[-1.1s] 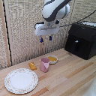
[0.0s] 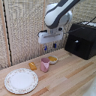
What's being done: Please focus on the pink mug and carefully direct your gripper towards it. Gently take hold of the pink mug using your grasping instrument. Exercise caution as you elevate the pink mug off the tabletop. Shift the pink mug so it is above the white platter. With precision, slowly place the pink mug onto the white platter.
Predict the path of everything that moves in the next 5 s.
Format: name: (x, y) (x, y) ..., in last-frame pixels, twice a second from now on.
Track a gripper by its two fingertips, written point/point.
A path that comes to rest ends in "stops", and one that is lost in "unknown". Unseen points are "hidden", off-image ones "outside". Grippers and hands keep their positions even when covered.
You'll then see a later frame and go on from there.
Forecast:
pink mug: (45, 65) (45, 65) (45, 65) (45, 65) (45, 64) (45, 63) (46, 56) (43, 50) (37, 52) (29, 59) (23, 64)
gripper: (55, 47)/(47, 49) (54, 53)/(47, 55) (55, 59)/(48, 61) (54, 62)/(46, 65) (52, 63)/(47, 64) (50, 63)/(50, 63) (50, 55)/(50, 55) (48, 47)/(48, 47) (40, 49)/(40, 49) (32, 56)/(31, 56) (25, 65)/(25, 65)

